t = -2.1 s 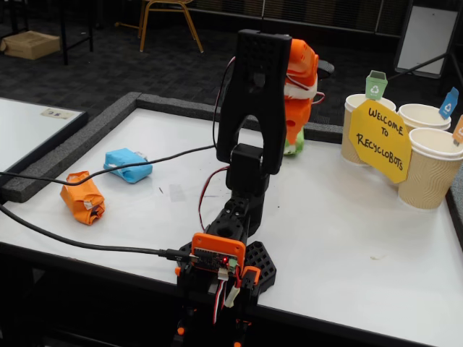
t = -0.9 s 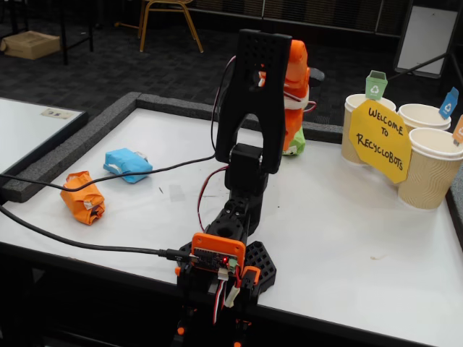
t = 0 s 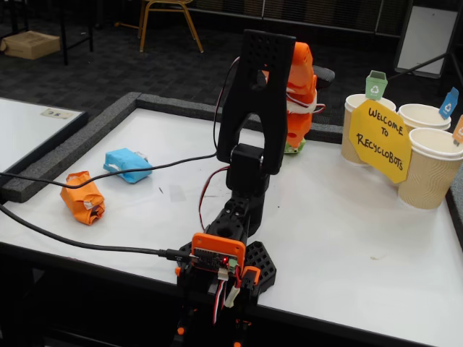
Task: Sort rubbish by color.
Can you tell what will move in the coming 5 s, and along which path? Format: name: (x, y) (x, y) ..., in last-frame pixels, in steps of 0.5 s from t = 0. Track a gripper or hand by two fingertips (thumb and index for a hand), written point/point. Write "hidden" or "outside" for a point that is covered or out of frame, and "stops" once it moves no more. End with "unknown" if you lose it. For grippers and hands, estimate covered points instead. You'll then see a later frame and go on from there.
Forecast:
green crumpled paper: (291, 140) (291, 140) hidden (279, 136) (281, 135) (282, 135) (282, 135) (282, 135) (281, 136) (278, 137) (285, 128)
gripper: (299, 150)/(299, 148) (298, 150)/(298, 150) (294, 160)/(294, 160) (297, 132)/(298, 129) (259, 118)/(260, 114) (248, 135)/(252, 131) (252, 121)/(269, 110) (268, 145)/(287, 134) (270, 148)/(282, 141) (271, 145)/(273, 144) (273, 136)/(275, 135)

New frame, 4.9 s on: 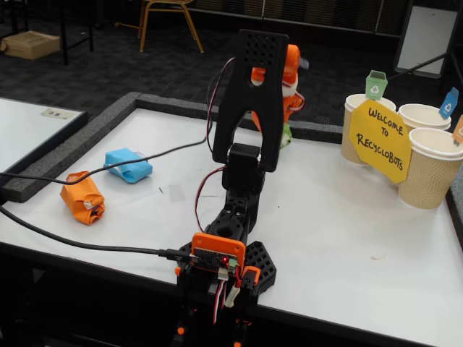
green crumpled paper: (279, 134) (324, 94) (366, 59) (378, 74) (382, 74) (382, 84) hidden hidden hidden hidden hidden
gripper: (272, 140)/(274, 139) (316, 85)/(317, 83) (359, 66)/(360, 64) (370, 81)/(371, 79) (374, 81)/(378, 74) (374, 90)/(379, 83) (372, 96)/(379, 84) (346, 65)/(349, 60) (308, 38)/(308, 38) (237, 77)/(237, 77) (173, 98)/(173, 98)

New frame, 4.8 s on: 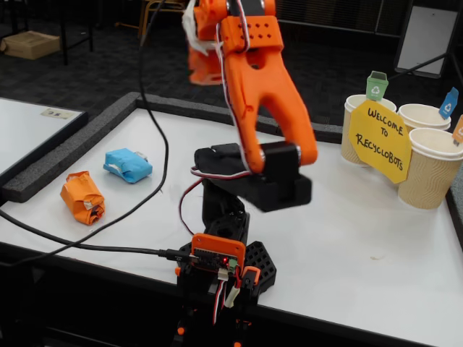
blue crumpled paper: (128, 166) (128, 166) (128, 166) (128, 166) (128, 166) (128, 166) (128, 166) (129, 166) (130, 166) (127, 166) (120, 147)
gripper: (196, 79)/(196, 79) (155, 120)/(155, 120) (137, 126)/(137, 126) (121, 147)/(121, 147) (128, 141)/(129, 140) (125, 151)/(136, 138) (101, 154)/(111, 138) (119, 162)/(131, 148) (130, 171)/(142, 159) (134, 182)/(137, 179) (128, 162)/(130, 159)

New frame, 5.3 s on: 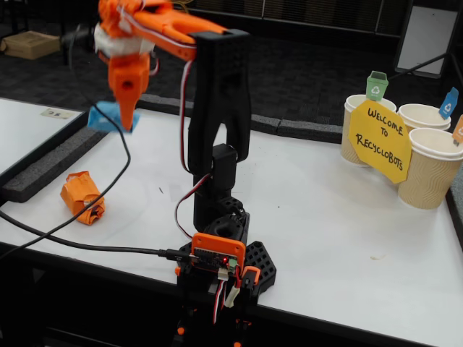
blue crumpled paper: (113, 118) (137, 43) (205, 43) (287, 54) (323, 62) (365, 72) (409, 72) (438, 82) (434, 75) (432, 77) hidden
human hand: outside outside outside outside outside outside outside (1, 52)/(7, 58) (2, 54)/(9, 59) (3, 53)/(9, 58) (1, 42)/(6, 46)
gripper: (127, 132)/(128, 129) (155, 60)/(155, 54) (225, 62)/(226, 56) (300, 67)/(301, 61) (333, 76)/(335, 69) (366, 87)/(368, 81) (416, 83)/(419, 78) (437, 92)/(440, 87) (432, 90)/(435, 85) (434, 88)/(439, 76) (434, 87)/(440, 75)

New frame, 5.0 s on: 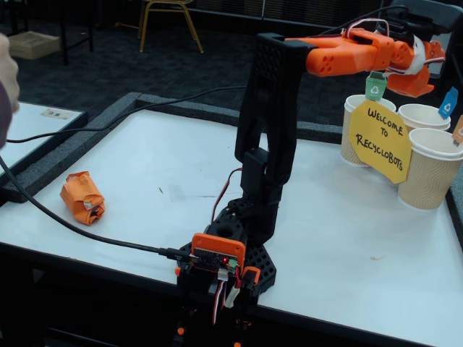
gripper: (434, 87)/(440, 75) (399, 42)/(402, 36) (303, 21)/(303, 21) (205, 84)/(205, 84) (172, 87)/(172, 87) (124, 103)/(124, 103) (95, 118)/(95, 118) (88, 161)/(88, 161) (104, 202)/(100, 201) (89, 185)/(74, 186) (97, 187)/(82, 189)

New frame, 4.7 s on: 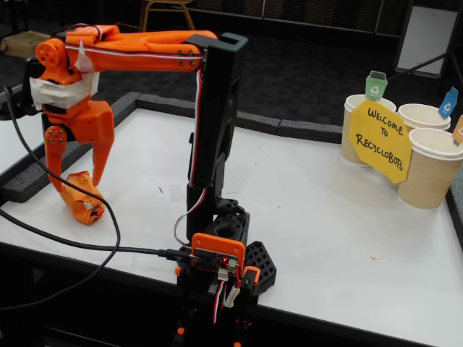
orange crumpled paper: (83, 198) (82, 197) (82, 197) (82, 200) (112, 167) (171, 104) (282, 72) (357, 78) (366, 89) (364, 96) (381, 82)
gripper: (92, 188)/(77, 190) (98, 184)/(84, 186) (94, 189)/(74, 192) (93, 204)/(81, 206) (108, 182)/(105, 182) (166, 101)/(164, 99) (286, 79)/(285, 76) (363, 94)/(364, 91) (356, 93)/(356, 89) (353, 108)/(353, 105) (347, 100)/(347, 98)

